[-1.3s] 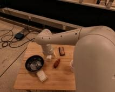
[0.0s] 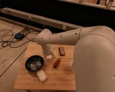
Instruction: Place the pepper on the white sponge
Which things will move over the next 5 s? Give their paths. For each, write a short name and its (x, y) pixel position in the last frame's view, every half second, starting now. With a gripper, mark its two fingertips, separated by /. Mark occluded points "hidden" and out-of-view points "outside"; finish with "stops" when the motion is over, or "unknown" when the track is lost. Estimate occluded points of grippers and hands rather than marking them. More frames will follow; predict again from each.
dark red pepper: (57, 63) (57, 63) (57, 63) (57, 63) (57, 63) (57, 63) (57, 63) (56, 64) (54, 64) (50, 66) (46, 71)
robot's right gripper: (46, 61)/(56, 59) (46, 61)/(56, 59) (45, 61)/(56, 59) (45, 63)/(55, 63) (48, 64)/(58, 65) (50, 65)/(59, 65) (51, 64)/(60, 65) (54, 64)/(58, 64) (55, 64)/(56, 64) (49, 65)/(50, 65) (46, 70)/(47, 70)

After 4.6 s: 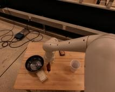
dark red pepper: (49, 67) (46, 72) (43, 74) (42, 76) (41, 76) (40, 75) (40, 75) (41, 76) (41, 76) (41, 76) (40, 76)
robot's right gripper: (48, 66)/(49, 66) (45, 72)/(46, 71) (43, 75)/(44, 75) (42, 76)/(43, 76) (42, 76)/(43, 76) (41, 75)/(41, 75) (40, 75)/(41, 75) (41, 76)/(42, 76) (41, 77)/(42, 76) (37, 77)/(46, 75) (35, 77)/(48, 74)

